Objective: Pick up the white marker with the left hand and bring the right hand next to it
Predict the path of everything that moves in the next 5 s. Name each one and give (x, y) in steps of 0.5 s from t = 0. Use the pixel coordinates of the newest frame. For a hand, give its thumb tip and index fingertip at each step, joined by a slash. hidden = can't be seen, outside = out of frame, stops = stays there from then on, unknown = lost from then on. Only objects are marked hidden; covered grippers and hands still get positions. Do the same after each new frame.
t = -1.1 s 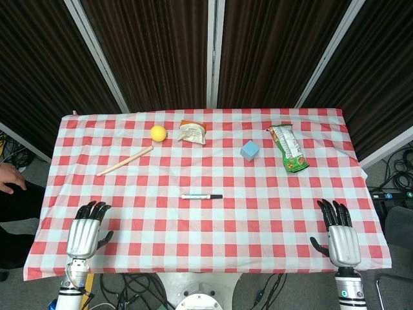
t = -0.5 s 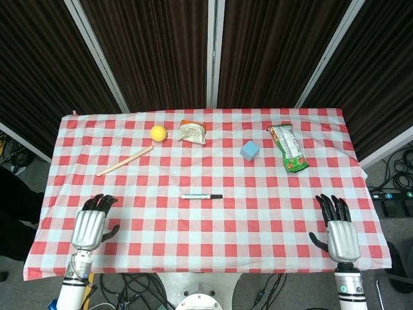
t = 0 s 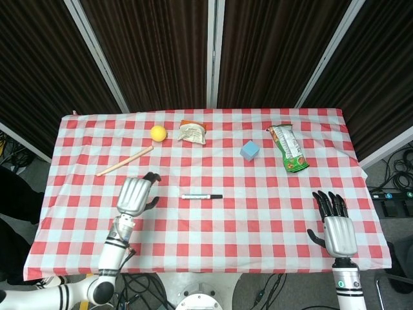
white marker: (201, 196) (201, 196) (201, 196) (201, 196) (201, 198) (201, 197) (201, 196) (206, 195) (217, 196) (223, 194) (223, 194)
black marker cap: (216, 196) (216, 196) (216, 196) (216, 196) (216, 197) (216, 196) (216, 195) (221, 191) (232, 194) (238, 192) (239, 192)
left hand: (158, 198)/(160, 179) (191, 204)/(194, 189) (199, 203)/(204, 192) (198, 201)/(201, 192) (196, 200)/(197, 193) (196, 200)/(197, 194) (196, 200)/(197, 193) (199, 200)/(201, 192) (207, 202)/(211, 193) (212, 200)/(216, 191) (213, 200)/(217, 191)
right hand: (308, 230)/(314, 192) (309, 228)/(313, 192) (310, 227)/(315, 191) (305, 229)/(307, 192) (305, 229)/(307, 192) (305, 229)/(307, 192) (304, 229)/(306, 192) (298, 226)/(299, 191) (278, 210)/(273, 186) (251, 199)/(244, 185) (240, 197)/(234, 188)

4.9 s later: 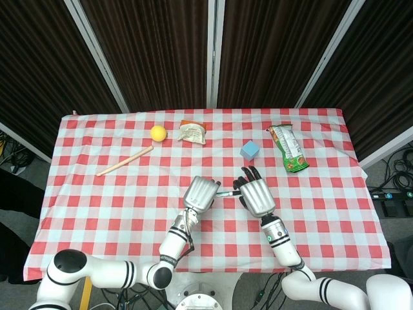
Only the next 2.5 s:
white marker: (223, 194) (222, 194) (212, 191) (187, 191) (187, 196) (187, 196)
black marker cap: (239, 192) (238, 192) (243, 189) (250, 194) (247, 194) (247, 187)
left hand: (213, 200)/(217, 191) (212, 200)/(216, 191) (205, 196)/(208, 185) (180, 196)/(183, 185) (174, 198)/(179, 181) (143, 193)/(146, 172)
right hand: (241, 198)/(235, 187) (236, 196)/(233, 191) (241, 193)/(239, 187) (248, 198)/(246, 191) (249, 205)/(243, 187) (291, 215)/(287, 189)

